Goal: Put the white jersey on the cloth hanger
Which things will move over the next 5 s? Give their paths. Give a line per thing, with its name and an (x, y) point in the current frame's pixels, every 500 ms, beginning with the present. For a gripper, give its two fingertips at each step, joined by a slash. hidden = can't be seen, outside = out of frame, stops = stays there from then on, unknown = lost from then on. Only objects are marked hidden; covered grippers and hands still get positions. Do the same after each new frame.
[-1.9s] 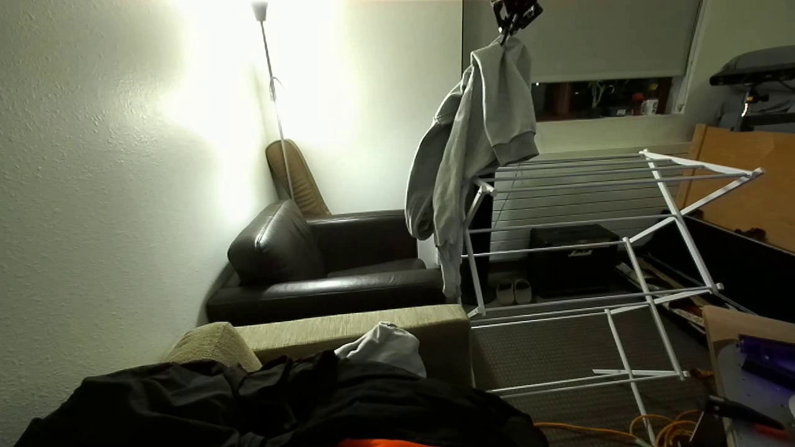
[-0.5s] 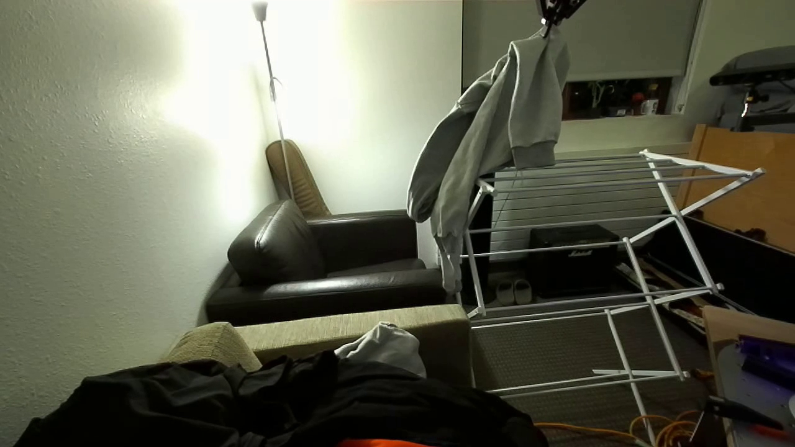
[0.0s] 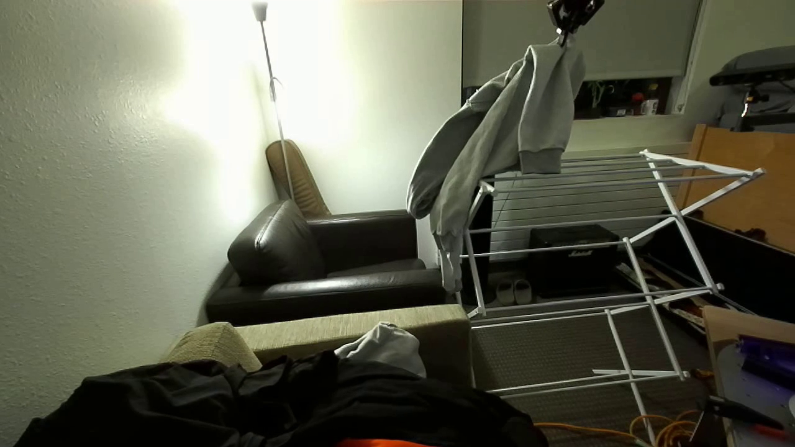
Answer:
white jersey: (492, 143) (495, 146) (496, 149) (497, 150) (497, 150) (498, 151) (499, 153) (514, 149) (533, 145) (553, 144) (573, 145)
gripper: (565, 45)/(562, 45) (573, 52)/(569, 53) (574, 60)/(571, 61) (573, 62)/(570, 63) (573, 62)/(570, 63) (570, 70)/(566, 70) (574, 77)/(570, 78) (597, 82)/(594, 83) (622, 87)/(619, 88) (643, 90)/(639, 91) (669, 94)/(666, 95)

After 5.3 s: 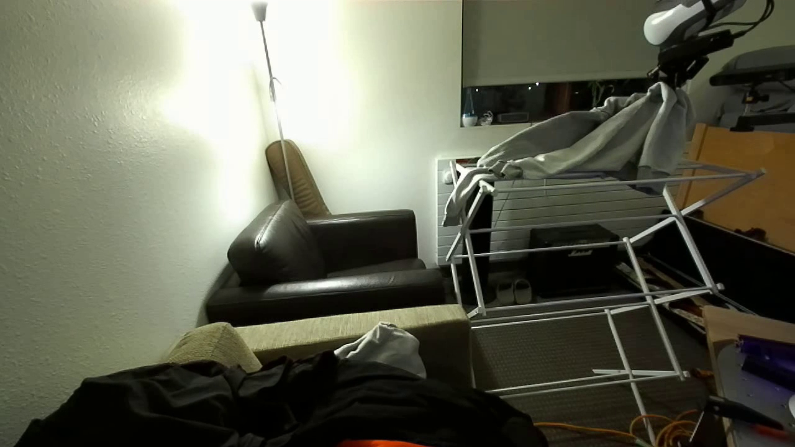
white jersey: (586, 145) (586, 145) (589, 149) (599, 160) stops
gripper: (677, 93)/(674, 94) (678, 93)/(674, 94) (678, 93)/(674, 94) (673, 84)/(652, 91) (645, 66)/(610, 74) (613, 79)/(579, 88) (596, 90)/(563, 100) stops

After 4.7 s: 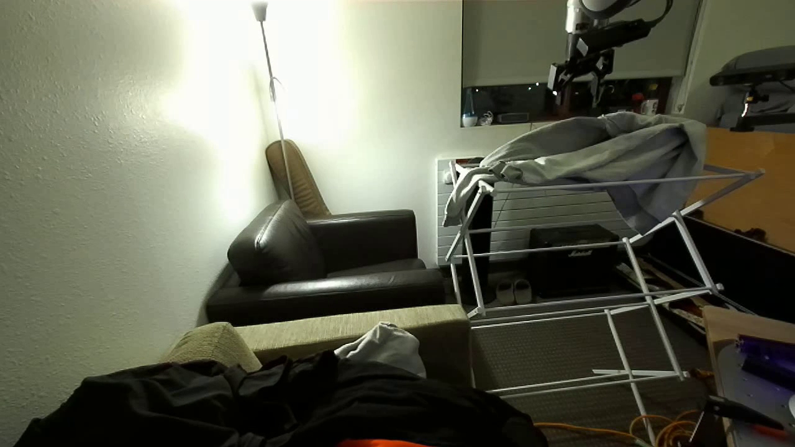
gripper: (593, 93)/(561, 104) (593, 93)/(561, 104) (579, 97)/(548, 106) (551, 107)/(526, 114) (538, 125)/(522, 132) (524, 140)/(513, 149) (519, 147)/(511, 157) (517, 152)/(506, 163) (519, 161)/(504, 173) stops

